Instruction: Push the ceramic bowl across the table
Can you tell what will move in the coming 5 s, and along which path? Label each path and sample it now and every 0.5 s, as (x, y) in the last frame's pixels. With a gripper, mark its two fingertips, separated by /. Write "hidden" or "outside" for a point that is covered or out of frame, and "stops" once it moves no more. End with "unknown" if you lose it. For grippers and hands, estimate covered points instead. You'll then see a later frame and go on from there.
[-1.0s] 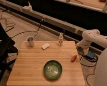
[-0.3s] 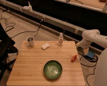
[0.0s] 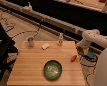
green ceramic bowl: (53, 70) (53, 70) (53, 70) (53, 70) (53, 70) (53, 70) (53, 70) (53, 70) (53, 70) (53, 70) (49, 70)
robot's right gripper: (77, 47)/(87, 55) (77, 47)/(87, 55) (79, 49)/(84, 53) (82, 50)/(82, 50) (77, 52)/(78, 52) (72, 59)/(72, 60) (71, 61)/(71, 61) (70, 63)/(71, 63) (69, 67)/(69, 67) (67, 70)/(68, 71) (61, 69)/(62, 69)

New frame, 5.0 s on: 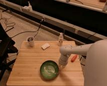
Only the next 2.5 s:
green ceramic bowl: (49, 70) (43, 71) (38, 71) (34, 71) (31, 72) (31, 72)
robot's right gripper: (61, 69)/(62, 69) (55, 70)/(56, 71) (49, 70)/(50, 71) (45, 70)/(46, 70) (42, 69)/(42, 69) (39, 70)/(40, 70)

